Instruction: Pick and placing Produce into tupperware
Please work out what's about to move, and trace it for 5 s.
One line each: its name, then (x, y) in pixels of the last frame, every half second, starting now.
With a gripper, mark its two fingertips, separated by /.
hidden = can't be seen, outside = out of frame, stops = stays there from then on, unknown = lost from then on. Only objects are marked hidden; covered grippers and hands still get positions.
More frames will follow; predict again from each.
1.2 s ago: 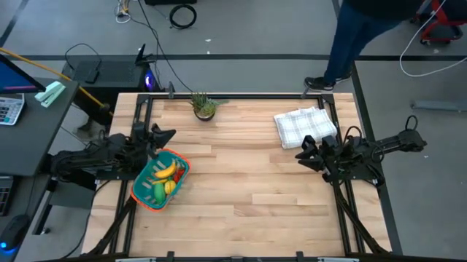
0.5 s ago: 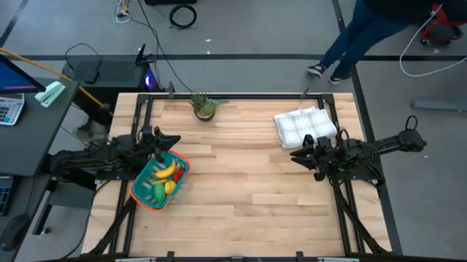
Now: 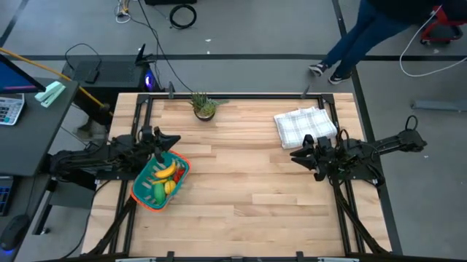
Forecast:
robot's right gripper: (291, 159)/(290, 154) (298, 155)/(295, 150) (302, 152)/(299, 148) (298, 158)/(297, 152) (294, 163)/(293, 157) stops

